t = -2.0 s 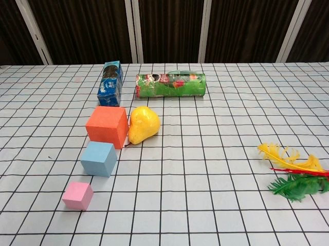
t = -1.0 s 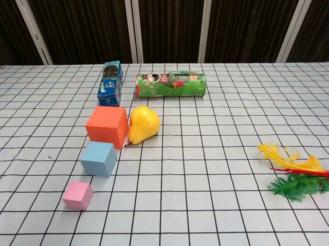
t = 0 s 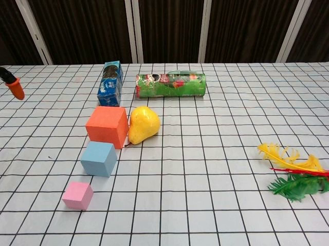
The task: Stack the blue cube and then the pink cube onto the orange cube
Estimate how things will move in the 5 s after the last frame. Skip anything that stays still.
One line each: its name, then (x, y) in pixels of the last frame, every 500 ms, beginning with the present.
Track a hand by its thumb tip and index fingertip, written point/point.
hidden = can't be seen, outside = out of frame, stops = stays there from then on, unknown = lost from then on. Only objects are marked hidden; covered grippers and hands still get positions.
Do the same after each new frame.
light blue cube: (99, 159) (99, 159) (99, 159) (100, 159) (101, 158) (101, 157) (101, 157) (101, 158) (98, 158) (92, 149) (80, 113)
robot hand with orange fingertips: (0, 126)/(22, 98) (42, 153)/(61, 124) (57, 164)/(76, 135) (72, 166)/(90, 138) (81, 168)/(99, 139) (85, 166)/(104, 137) (90, 167)/(109, 137) (90, 170)/(108, 141) (89, 171)/(106, 144) (85, 160)/(99, 134) (73, 125)/(85, 97)

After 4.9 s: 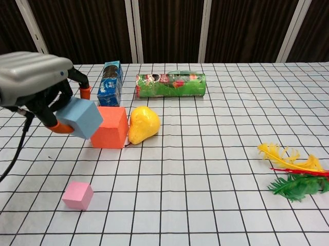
light blue cube: (80, 118) (81, 95) (90, 97) (92, 102) (98, 106) (101, 108) stops
robot hand with orange fingertips: (72, 130)/(86, 101) (77, 107)/(80, 81) (87, 107)/(91, 84) (88, 112)/(93, 89) (95, 116)/(99, 93) (98, 118)/(102, 94) (99, 118)/(103, 93) (98, 119)/(102, 94) (98, 121)/(104, 91) (92, 113)/(103, 71) (55, 103)/(74, 61)

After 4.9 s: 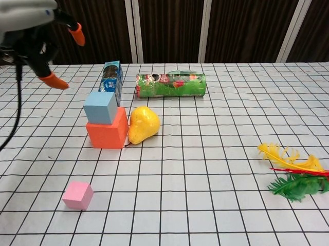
pink cube: (78, 196) (78, 196) (78, 196) (78, 196) (79, 195) (81, 193) (81, 192) (81, 182) (76, 105) (80, 91) (85, 81)
robot hand with orange fingertips: (67, 87)/(82, 45) (7, 169)/(40, 126) (31, 193)/(57, 154) (53, 207)/(74, 172) (67, 205)/(84, 175) (70, 202)/(84, 177) (71, 201)/(84, 179) (72, 190)/(83, 169) (66, 114)/(75, 91) (73, 98)/(79, 79) (79, 86)/(82, 70)

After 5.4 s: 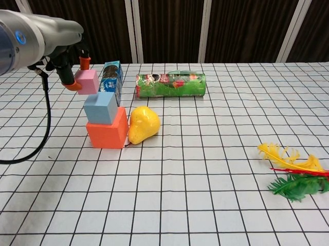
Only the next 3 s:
pink cube: (86, 82) (91, 89) (94, 91) stops
robot hand with orange fingertips: (81, 88)/(85, 71) (85, 94)/(89, 78) (88, 96)/(92, 81) (90, 97)/(94, 81) (87, 96)/(99, 62) (38, 89)/(59, 36) outside

